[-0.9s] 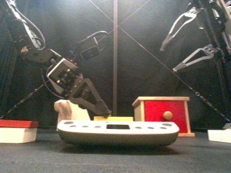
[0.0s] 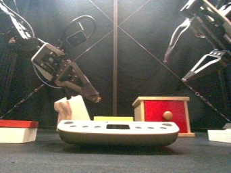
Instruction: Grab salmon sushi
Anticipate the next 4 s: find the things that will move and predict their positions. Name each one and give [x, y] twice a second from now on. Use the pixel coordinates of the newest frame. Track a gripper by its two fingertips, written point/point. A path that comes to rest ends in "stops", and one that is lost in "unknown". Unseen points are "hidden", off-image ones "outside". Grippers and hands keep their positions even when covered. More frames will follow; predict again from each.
robot's left gripper: [97, 90]/[90, 85] [93, 86]/[85, 80] [86, 88]/[76, 82] [55, 96]/[39, 88] [32, 107]/[9, 99] [25, 118]/outside [27, 119]/[0, 113] [27, 120]/[0, 114] [27, 121]/[1, 115]
robot's right gripper: [167, 55]/[188, 75] [166, 58]/[188, 72] [141, 43]/[155, 66] [136, 38]/[142, 63] [137, 49]/[139, 70] [139, 48]/[142, 69] [138, 51]/[141, 72] [137, 53]/[141, 73] [137, 54]/[141, 74]

